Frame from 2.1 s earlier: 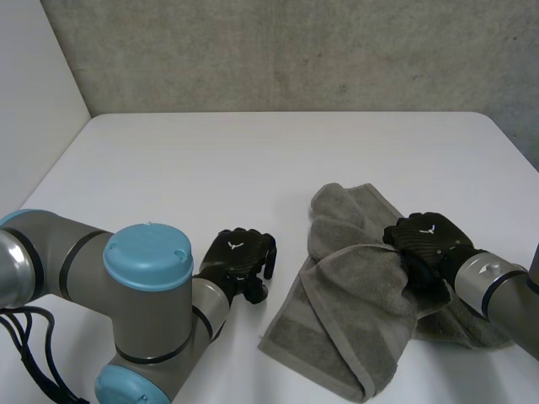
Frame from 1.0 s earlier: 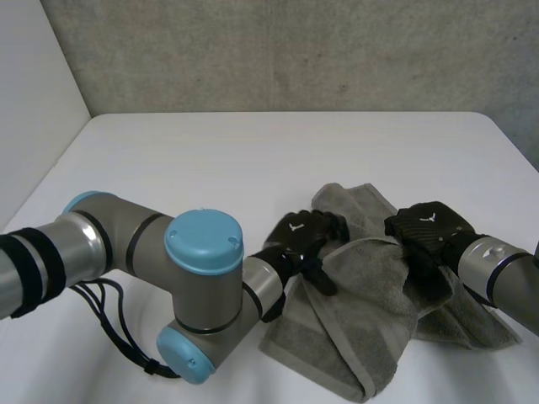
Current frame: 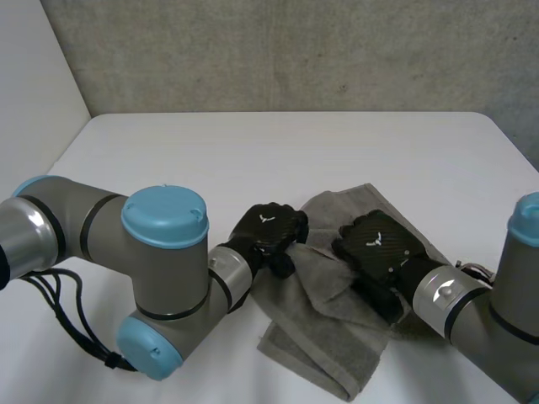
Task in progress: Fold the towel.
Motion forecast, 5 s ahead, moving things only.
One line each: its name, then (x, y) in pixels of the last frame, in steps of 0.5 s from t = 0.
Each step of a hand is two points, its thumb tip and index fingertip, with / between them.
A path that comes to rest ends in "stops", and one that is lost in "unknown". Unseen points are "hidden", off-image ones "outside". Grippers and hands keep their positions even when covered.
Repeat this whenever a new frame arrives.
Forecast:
grey towel: (362, 289) (361, 288) (359, 288) (359, 288) (361, 272) (337, 107) (309, 53) (290, 135) (271, 217) stops
left hand: (286, 270)/(302, 244) (283, 284)/(299, 249) (280, 298)/(297, 254) (289, 305)/(308, 262) (290, 256)/(307, 224) outside outside outside (134, 205)/(145, 185) (125, 204)/(136, 185) (123, 204)/(134, 185)
right hand: (364, 288)/(338, 252) (381, 285)/(356, 253) (397, 283)/(373, 254) (408, 281)/(384, 254) (400, 236)/(377, 208) outside outside outside (369, 267)/(342, 225) (401, 268)/(377, 233) (410, 263)/(386, 230)

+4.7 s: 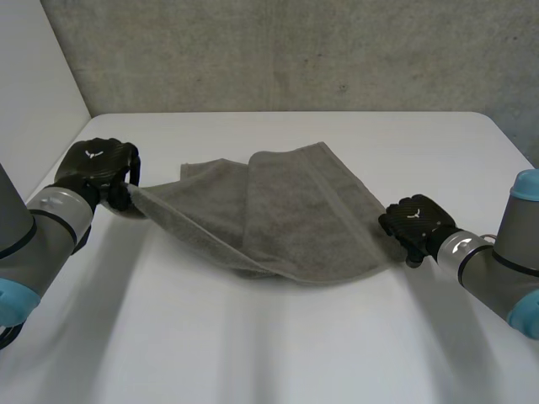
grey towel: (269, 215) (269, 214) (268, 212) (267, 204) (277, 205) (292, 216) (307, 227) (307, 220) stops
left hand: (123, 205)/(134, 185) (123, 203)/(135, 185) (123, 203)/(134, 184) (121, 200)/(133, 180) (132, 195)/(144, 174) (154, 188)/(163, 168) (175, 181)/(182, 162) (169, 194)/(184, 157) (149, 209)/(161, 141) (155, 215)/(170, 146) (160, 221)/(177, 149)
right hand: (412, 263)/(388, 232) (409, 263)/(384, 228) (402, 251)/(379, 220) (426, 205)/(407, 181) (444, 185)/(427, 164) (445, 196)/(427, 176) (446, 206)/(426, 187) (448, 217)/(429, 171) (467, 226)/(438, 170) (462, 246)/(437, 205) (463, 258)/(441, 229)

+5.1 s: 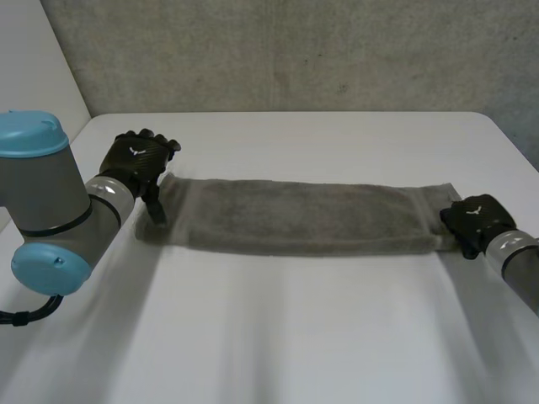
grey towel: (310, 216) (317, 224) (319, 230) (311, 233) (304, 236) (299, 237) (320, 236) (337, 237) (331, 238) (318, 240) (312, 241)
left hand: (160, 221)/(177, 149) (159, 224)/(176, 150) (164, 235)/(182, 163) (178, 259)/(198, 195) (192, 282)/(214, 228) (205, 289)/(228, 247) (237, 272)/(262, 233) (246, 256)/(272, 206) (233, 233)/(252, 179) (219, 204)/(230, 152) (234, 218)/(240, 169)
right hand: (469, 255)/(447, 226) (340, 236)/(321, 208) (274, 231)/(256, 203) (302, 249)/(280, 219) (329, 268)/(304, 235) (352, 259)/(328, 227) (383, 253)/(363, 222) (414, 266)/(391, 231) (377, 267)/(356, 233) (299, 264)/(283, 236) (287, 264)/(271, 229)

